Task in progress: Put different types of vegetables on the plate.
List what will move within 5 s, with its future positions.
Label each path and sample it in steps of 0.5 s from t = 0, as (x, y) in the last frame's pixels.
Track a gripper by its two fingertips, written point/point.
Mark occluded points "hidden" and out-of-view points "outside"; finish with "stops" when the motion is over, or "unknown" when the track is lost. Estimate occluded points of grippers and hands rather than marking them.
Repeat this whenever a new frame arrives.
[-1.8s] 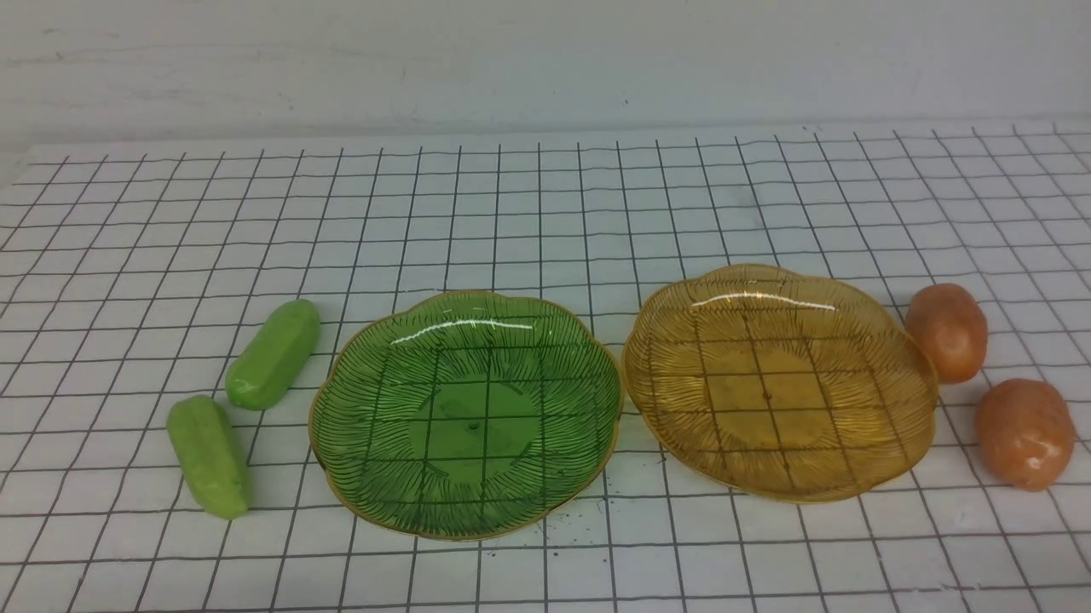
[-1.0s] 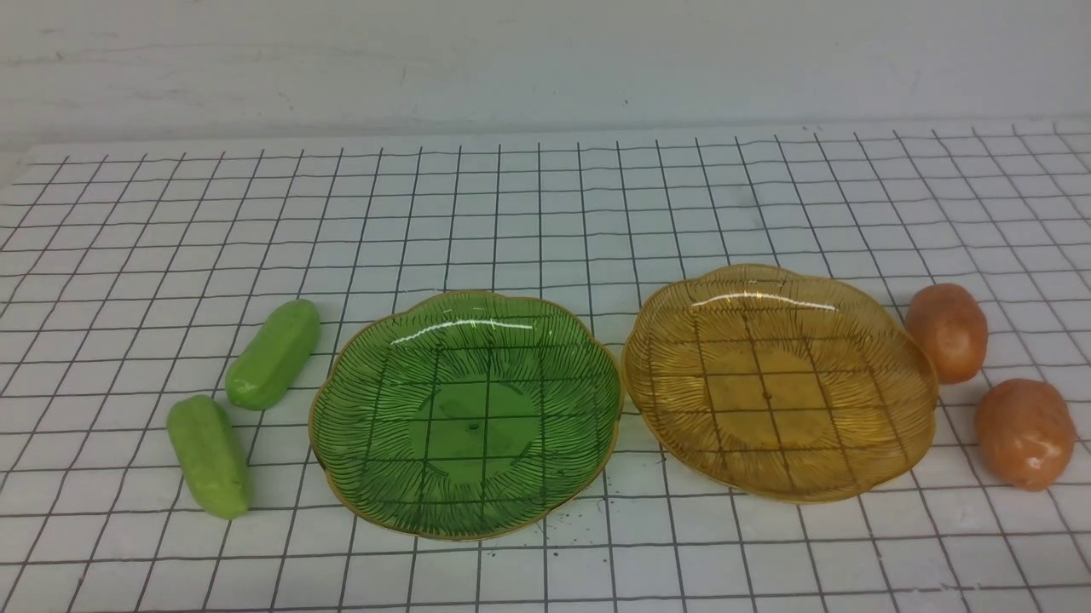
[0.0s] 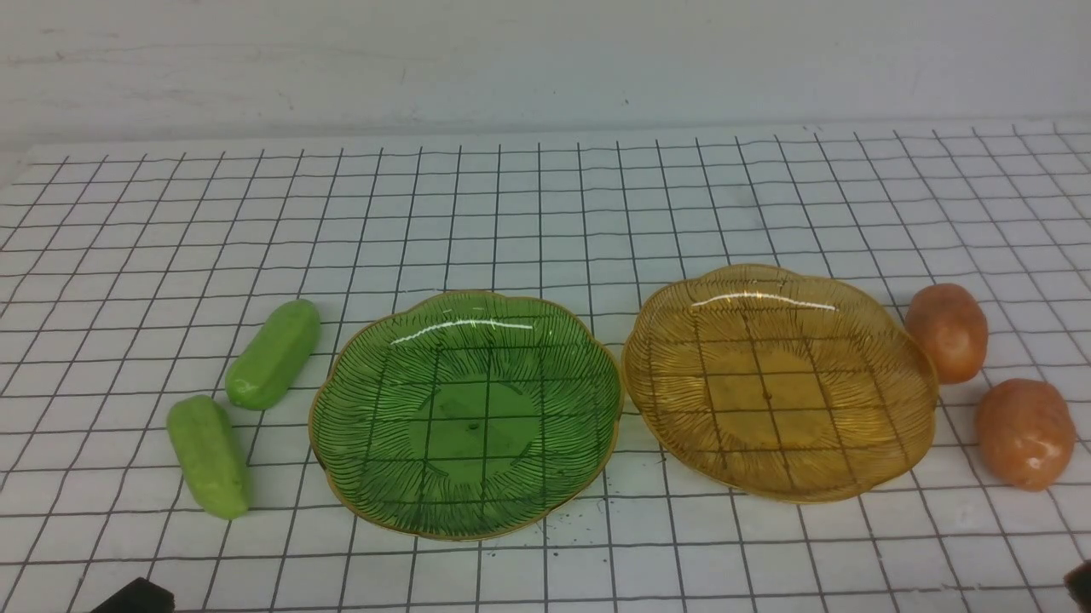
brown potato: (1025, 434) (1025, 434) (1025, 434) (1025, 434) (1029, 412) (1039, 357) (1016, 334) (942, 359) (869, 385) (842, 395) (844, 393)
brown potato: (946, 334) (946, 334) (946, 334) (946, 334) (946, 334) (946, 334) (946, 334) (946, 334) (946, 334) (949, 334) (913, 335)
robot's left gripper: (150, 597)/(150, 597) (135, 573)/(135, 573) outside outside outside outside outside outside outside stops
robot's right gripper: (1086, 579)/(1086, 579) outside (1014, 473)/(1015, 473) (1078, 355)/(1089, 357) (1008, 403)/outside (1016, 417)/outside (872, 317)/(943, 325) (794, 368)/(864, 359) (870, 304)/(962, 289) (914, 311)/(995, 313) (940, 307)/(1009, 306)

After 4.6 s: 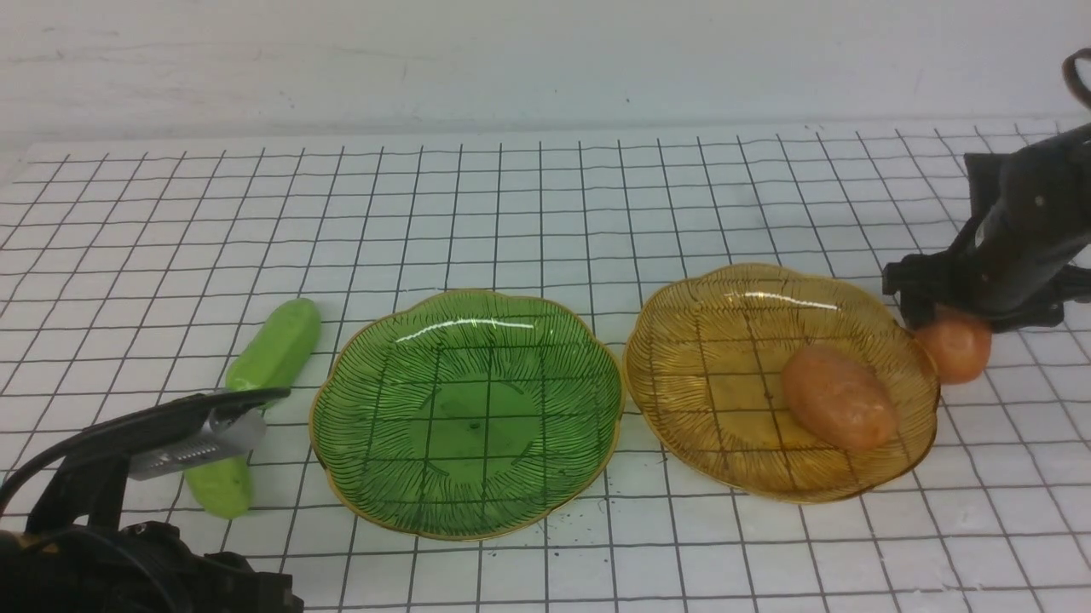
green cucumber: (210, 456) (210, 456) (210, 456) (210, 456) (210, 456) (210, 456) (213, 454) (184, 429) (366, 397) (422, 430) (425, 440)
brown potato: (949, 334) (903, 336) (857, 338) (779, 392) (753, 428) (762, 430) stops
robot's left gripper: outside outside outside outside (198, 478)/(241, 477) (136, 436)/(193, 427) (185, 467)/(234, 452) (135, 461)/(186, 455) (364, 374)/(405, 369) (372, 368)/(444, 365) (220, 286)/(287, 278)
robot's right gripper: (916, 322)/(992, 323) (958, 266)/(1031, 264) (873, 261)/(942, 267) (758, 354)/(838, 353) (785, 244)/(856, 243) (913, 379)/(931, 377) (922, 465)/(937, 463) (919, 456)/(933, 453) (911, 432)/(925, 429) (910, 426)/(924, 423) (906, 412)/(920, 408)

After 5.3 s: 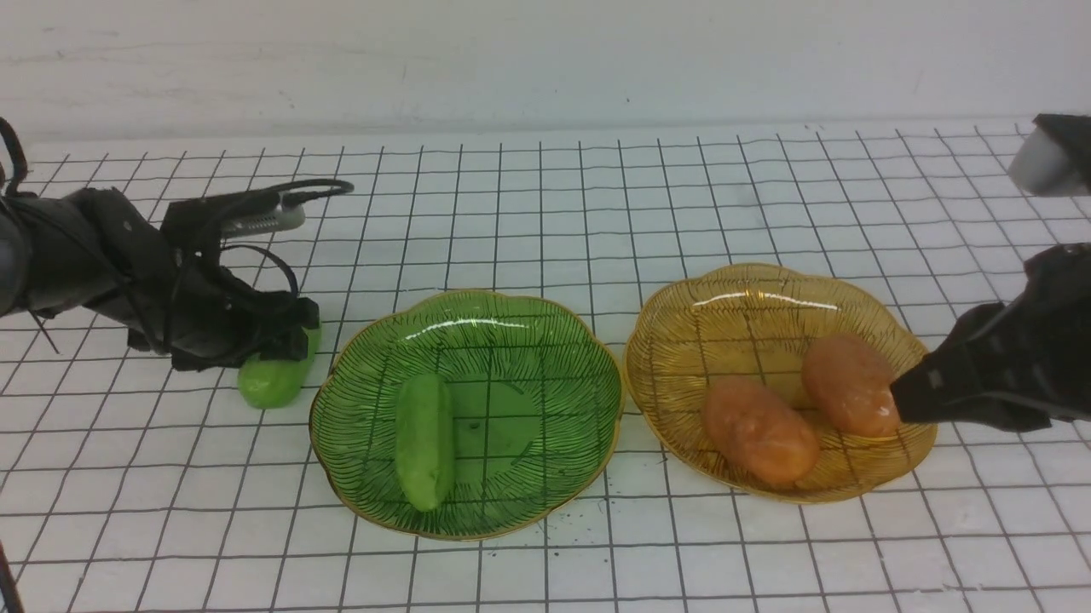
green cucumber: (280, 356) (334, 337) (482, 381) (520, 434) (528, 438) stops
robot's left gripper: (255, 349)/(302, 344) (314, 341)/(355, 330) (457, 383)/(506, 376) (475, 370)/(520, 359) (507, 358)/(507, 358) (515, 356)/(515, 356) (490, 333)/(490, 333) (317, 284)/(317, 284) (122, 448)/(122, 448) (85, 424)/(85, 424) (112, 475)/(112, 475)
robot's right gripper: (904, 400)/(918, 397) (903, 399)/(917, 396) (974, 393)/(989, 387) outside outside outside outside outside stops

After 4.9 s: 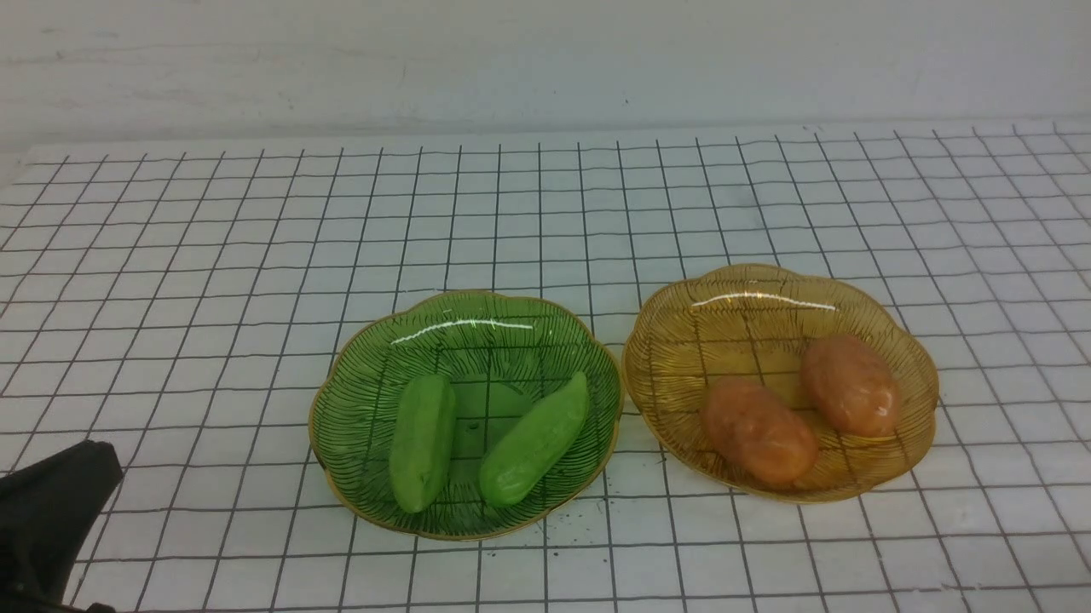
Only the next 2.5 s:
robot's left gripper: (110, 463)/(110, 463) (65, 594)/(65, 595) outside stops

